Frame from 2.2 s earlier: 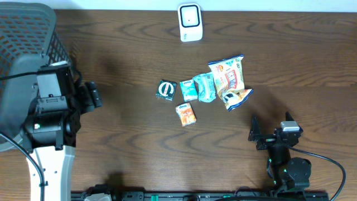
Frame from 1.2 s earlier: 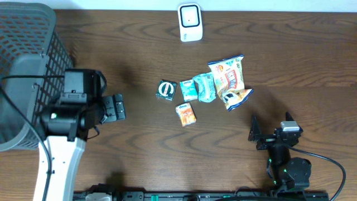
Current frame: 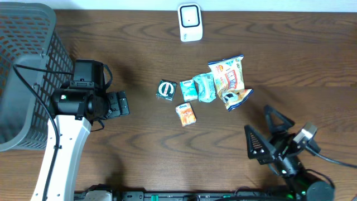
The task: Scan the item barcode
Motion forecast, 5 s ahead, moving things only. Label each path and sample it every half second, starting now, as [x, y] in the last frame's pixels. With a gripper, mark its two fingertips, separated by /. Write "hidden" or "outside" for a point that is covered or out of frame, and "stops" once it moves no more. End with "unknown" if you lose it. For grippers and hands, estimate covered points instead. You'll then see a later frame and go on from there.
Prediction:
yellow and white snack bag: [230, 82] [230, 82] [230, 82] [230, 82] [230, 82] [235, 87] [240, 92] [240, 92] [238, 99] stops
robot's right gripper: [248, 125]/[265, 107] [243, 94]/[271, 84] [233, 85]/[258, 81] [228, 80]/[253, 77] [235, 68]/[235, 68] [237, 89]/[237, 89] [248, 80]/[255, 81] [243, 97]/[251, 98] [241, 97]/[252, 99] [245, 94]/[248, 95] [240, 93]/[240, 93]

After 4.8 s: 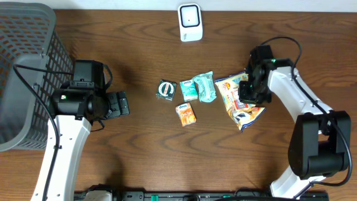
yellow and white snack bag: [238, 100] [238, 100] [238, 100] [237, 99] [230, 87] [229, 86] stops
robot's right gripper: [244, 100]/[245, 100] [236, 84]/[236, 84] [243, 73]/[243, 73] [244, 106]/[247, 107] [230, 88]/[231, 88] [237, 69]/[240, 70] [247, 96]/[264, 97] [231, 110]/[251, 115] [227, 91]/[250, 98] [243, 78]/[250, 79] [230, 92]/[235, 92]

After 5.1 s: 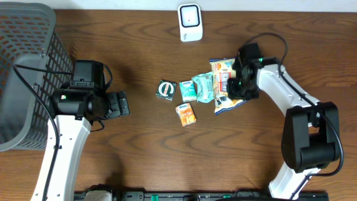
yellow and white snack bag: [228, 85] [233, 91] [234, 93] [233, 89] [232, 89] [232, 90] [233, 91] [235, 93] [237, 96] stops
robot's right gripper: [230, 98]/[235, 98] [233, 92]/[250, 93] [232, 88]/[235, 88] [225, 87]/[229, 87] [229, 82]/[235, 82] [226, 100]/[238, 100] [230, 97]/[246, 97] [228, 111]/[245, 111] [226, 110]/[252, 110] [235, 93]/[238, 93] [229, 108]/[246, 108]

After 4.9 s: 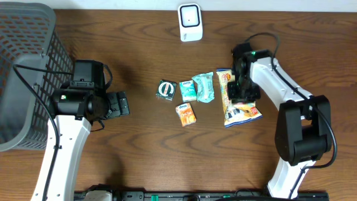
yellow and white snack bag: [238, 96] [234, 94] [231, 93] [232, 93] [233, 95] [234, 95] [234, 95] [232, 92] stops
robot's right gripper: [233, 104]/[243, 104] [219, 105]/[239, 107] [230, 97]/[243, 97] [235, 116]/[239, 116] [226, 98]/[252, 98] [237, 87]/[239, 87] [235, 88]/[235, 88] [231, 74]/[231, 74] [238, 93]/[238, 93] [238, 106]/[241, 106] [234, 79]/[238, 79]

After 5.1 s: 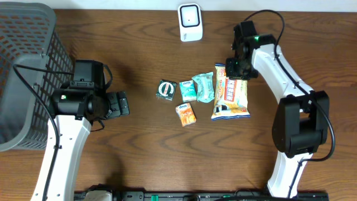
yellow and white snack bag: [231, 92] [230, 92] [230, 92] [230, 92] [230, 92] [231, 91] [234, 93] [229, 89] [225, 87] [225, 89] [227, 90]
robot's right gripper: [232, 77]/[237, 77] [226, 78]/[239, 78] [230, 85]/[241, 85] [221, 105]/[236, 105] [220, 78]/[240, 78] [218, 80]/[242, 79] [232, 80]/[255, 79] [228, 96]/[243, 95] [223, 95]/[241, 92] [224, 98]/[228, 98] [224, 116]/[235, 113]

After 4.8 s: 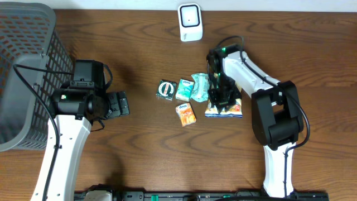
robot's right gripper: [220, 113]/[225, 112] [229, 105]/[245, 103] [222, 78]/[233, 77] [216, 80]/[240, 78] [229, 92]/[243, 91] [224, 107]/[249, 104] [228, 94]/[255, 93] [236, 80]/[261, 83] [234, 78]/[255, 83] [227, 84]/[243, 87] [231, 92]/[231, 92]

